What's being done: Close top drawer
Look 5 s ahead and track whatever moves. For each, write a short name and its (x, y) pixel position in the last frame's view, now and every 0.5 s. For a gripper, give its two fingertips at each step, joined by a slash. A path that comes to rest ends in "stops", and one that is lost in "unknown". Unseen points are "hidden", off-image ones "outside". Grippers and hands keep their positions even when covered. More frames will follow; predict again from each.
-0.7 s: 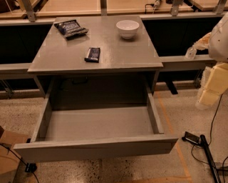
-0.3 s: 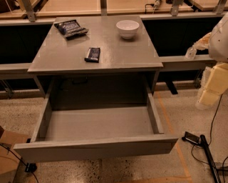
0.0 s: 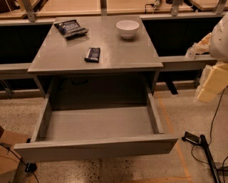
gray top drawer: (98, 119) (98, 119) (98, 119) (98, 119) (98, 119) (98, 119) (98, 119) (98, 115) (98, 111) (97, 106) (97, 104)
robot gripper with yellow fingers: (190, 51)/(196, 102) (186, 82)/(189, 105) (184, 98)/(185, 102) (181, 108)/(182, 110) (173, 131)/(175, 133) (164, 159)/(166, 161) (156, 169)/(158, 171) (154, 164)/(156, 166) (147, 153)/(149, 156) (138, 136)/(139, 138) (133, 123)/(135, 125)

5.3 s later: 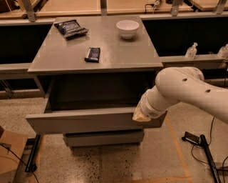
gray top drawer: (97, 103) (97, 102) (97, 98) (97, 97) (97, 96) (97, 96) (97, 94) (97, 91) stops
robot gripper with yellow fingers: (133, 118)/(135, 120) (133, 116)/(135, 118) (133, 113)/(135, 115) (132, 101)/(134, 103) (131, 98)/(133, 100) (130, 104)/(132, 106) (132, 109)/(133, 111) (133, 106)/(135, 108) (134, 96)/(135, 99) stops

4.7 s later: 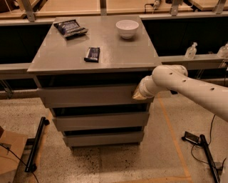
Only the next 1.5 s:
robot gripper with yellow fingers: (133, 96)/(134, 99) (133, 98)/(135, 100) (133, 100)/(135, 102) (134, 101)/(135, 103)

